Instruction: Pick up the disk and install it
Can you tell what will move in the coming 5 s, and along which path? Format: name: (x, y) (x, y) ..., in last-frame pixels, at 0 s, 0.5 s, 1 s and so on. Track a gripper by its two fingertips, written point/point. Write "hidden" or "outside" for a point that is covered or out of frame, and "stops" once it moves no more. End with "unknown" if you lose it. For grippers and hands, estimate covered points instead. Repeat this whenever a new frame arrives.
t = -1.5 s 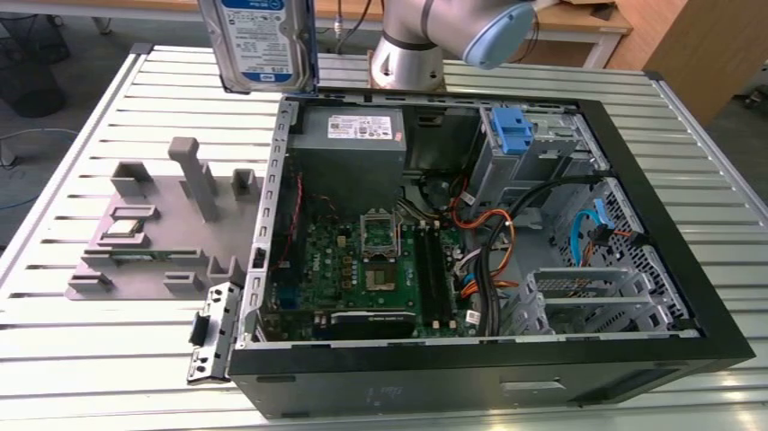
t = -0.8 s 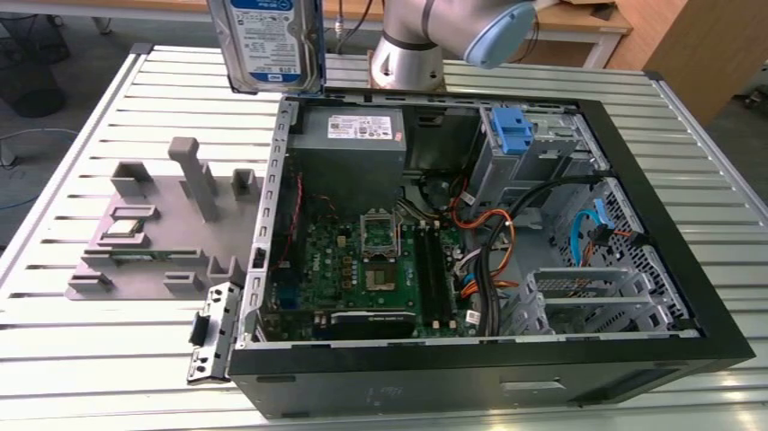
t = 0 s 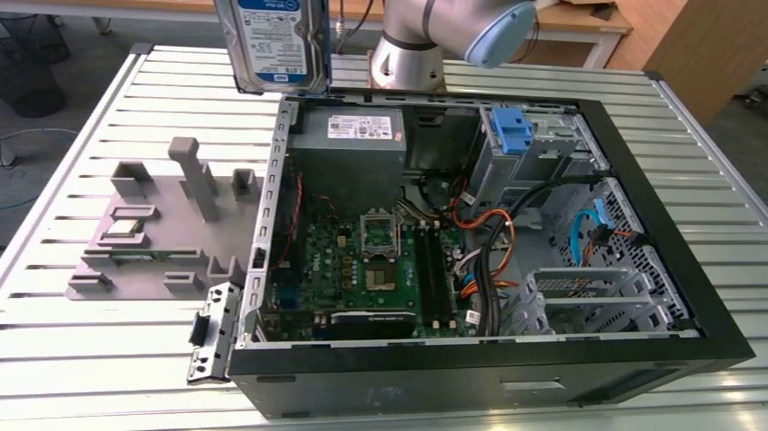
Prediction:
hard disk in blue caddy: (274, 28) (279, 28) (285, 29) (290, 29) (295, 29) (299, 29) (304, 29) (308, 30) (314, 30) (319, 30) (322, 31)
gripper: outside outside outside outside outside outside outside outside outside outside outside/(327, 0)

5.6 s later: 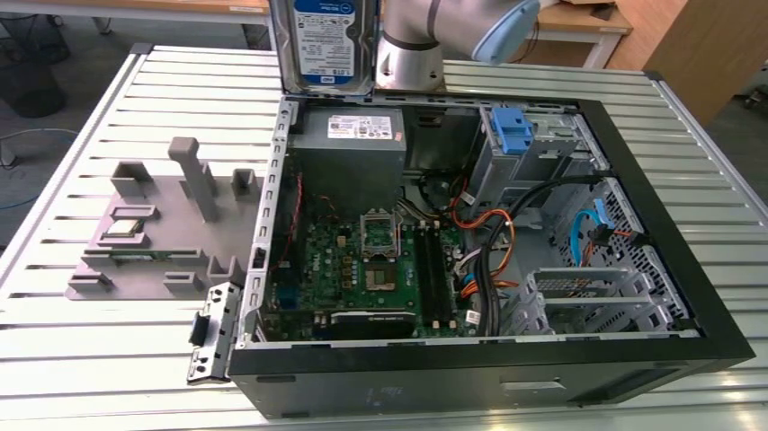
hard disk in blue caddy: (325, 31) (328, 31) (331, 31) (335, 31) (345, 32) (351, 34) (356, 37) (358, 41) (361, 46) (364, 50) (368, 55)
gripper: outside/(327, 0) outside/(328, 0) outside/(331, 1) outside/(338, 1) outside/(349, 2) outside/(356, 3) outside/(360, 8) outside/(364, 13) (366, 5)/(367, 20) (368, 10)/(368, 26) (369, 16)/(369, 32)

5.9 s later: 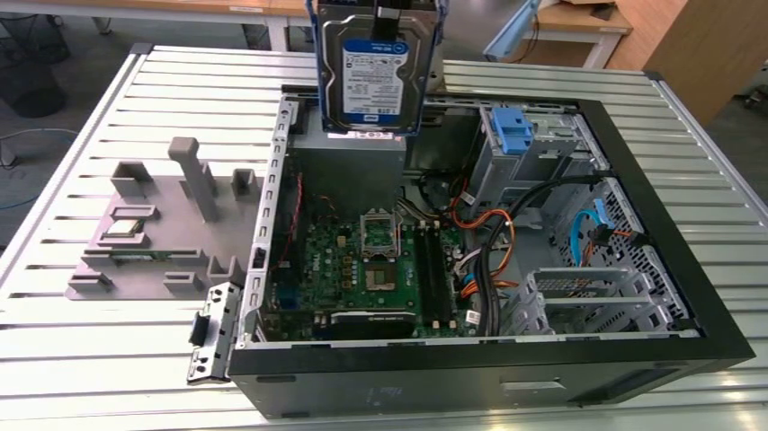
hard disk in blue caddy: (374, 63) (390, 65) (407, 66) (425, 67) (436, 69) (442, 71) (445, 75) (447, 79) (450, 84) (452, 90) (454, 96)
gripper: (381, 24)/(381, 40) (397, 25)/(399, 42) (416, 27)/(418, 44) (436, 29)/(438, 45) (449, 30)/(452, 47) (450, 32)/(454, 49) (453, 36)/(456, 53) (455, 41)/(458, 58) (457, 47)/(461, 65) (460, 53)/(464, 71) (463, 59)/(467, 78)

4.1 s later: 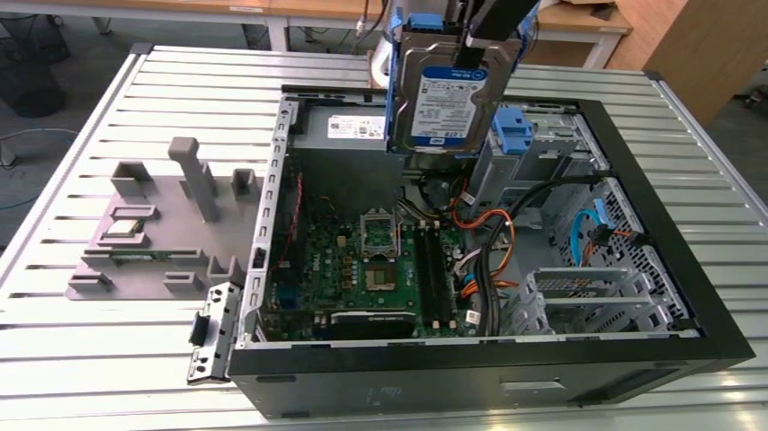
hard disk in blue caddy: (450, 85) (452, 91) (455, 98) (457, 104) (460, 110) (463, 116) (466, 122) (468, 127) (471, 132) stops
gripper: (458, 48)/(462, 66) (461, 54)/(464, 73) (464, 60)/(467, 79) (466, 66)/(470, 85) (469, 72)/(473, 92) (472, 78)/(476, 98) (475, 84)/(479, 105) (477, 89)/(482, 111) (479, 94)/(484, 116) stops

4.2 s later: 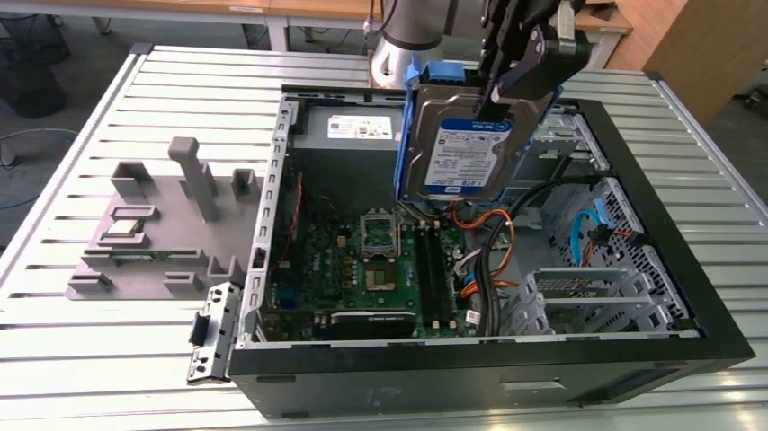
hard disk in blue caddy: (472, 134) (472, 135) (472, 136) (473, 136) (474, 142) (475, 147) (475, 150) (475, 150) (475, 150) (480, 151) (486, 151)
gripper: (480, 95)/(484, 117) (480, 97)/(485, 119) (480, 97)/(485, 119) (481, 99)/(486, 121) (482, 104)/(487, 126) (484, 110)/(489, 134) (484, 112)/(489, 135) (484, 112)/(489, 135) (484, 112)/(489, 135) (488, 112)/(493, 135) (495, 112)/(501, 136)

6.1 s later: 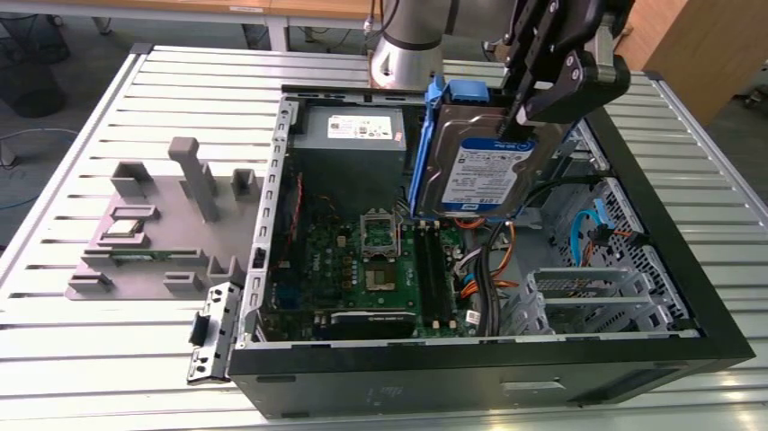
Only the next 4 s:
hard disk in blue caddy: (493, 152) (497, 152) (503, 153) (508, 156) (512, 162) (516, 170) (520, 180) (524, 190) (528, 200)
gripper: (501, 113)/(507, 136) (505, 113)/(511, 136) (514, 113)/(520, 137) (517, 116)/(524, 140) (521, 123)/(528, 147) (526, 131)/(533, 156) (530, 141)/(538, 167) (535, 151)/(542, 178) (539, 160)/(547, 189)

